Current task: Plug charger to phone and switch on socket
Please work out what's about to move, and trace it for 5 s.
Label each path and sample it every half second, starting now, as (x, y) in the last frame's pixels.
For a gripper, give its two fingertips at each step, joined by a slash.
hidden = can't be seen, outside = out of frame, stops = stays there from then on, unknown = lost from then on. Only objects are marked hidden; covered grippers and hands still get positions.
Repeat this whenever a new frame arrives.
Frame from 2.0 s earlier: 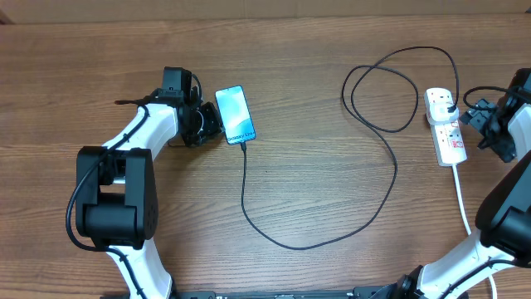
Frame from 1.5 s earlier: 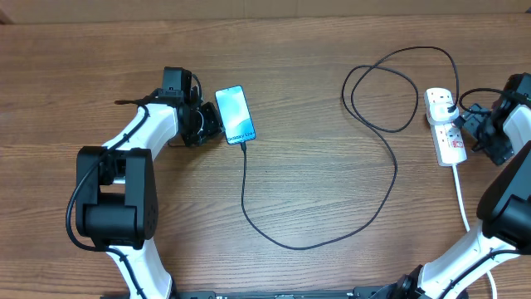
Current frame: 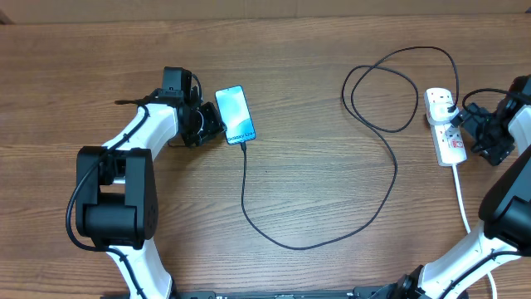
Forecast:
robot's left gripper: (217, 134)/(226, 127) (211, 135)/(233, 121) (209, 135)/(237, 117) (209, 135)/(237, 117) (209, 135)/(237, 117) (226, 127)/(226, 127) (208, 128)/(230, 118) stops
robot's right gripper: (452, 128)/(480, 154) (437, 140)/(467, 166) (435, 149)/(467, 172) (434, 136)/(466, 156) stops

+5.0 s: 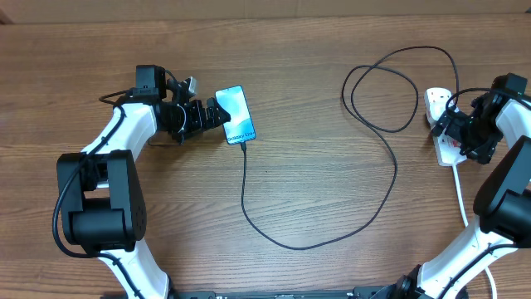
robot's left gripper: (204, 129)/(230, 117) (204, 129)/(230, 117) (203, 129)/(229, 118) (172, 111)/(206, 103) (178, 95)/(222, 96) (176, 171)/(217, 174) (152, 155)/(197, 158) (148, 176)/(190, 174) (151, 174)/(196, 177) stops

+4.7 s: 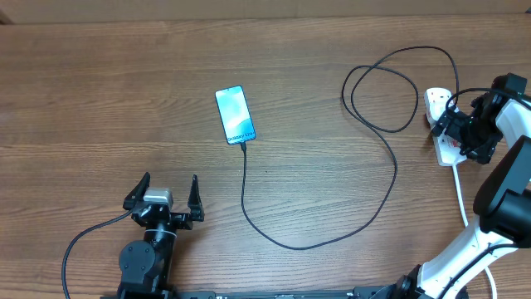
robot's right gripper: (434, 134)/(466, 153) (434, 133)/(466, 153) (434, 133)/(467, 153) (479, 78)/(519, 102) (485, 54)/outside (429, 93)/(478, 107) (363, 147)/(401, 151) (361, 174)/(399, 176) (361, 186)/(398, 188) (363, 181)/(401, 182) (366, 175)/(404, 176)

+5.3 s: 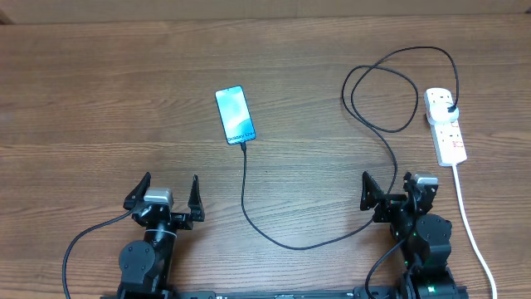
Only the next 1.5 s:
robot's right gripper: (366, 175)/(405, 175) (374, 169)/(414, 166) (370, 170)/(410, 166) (370, 170)/(410, 166)

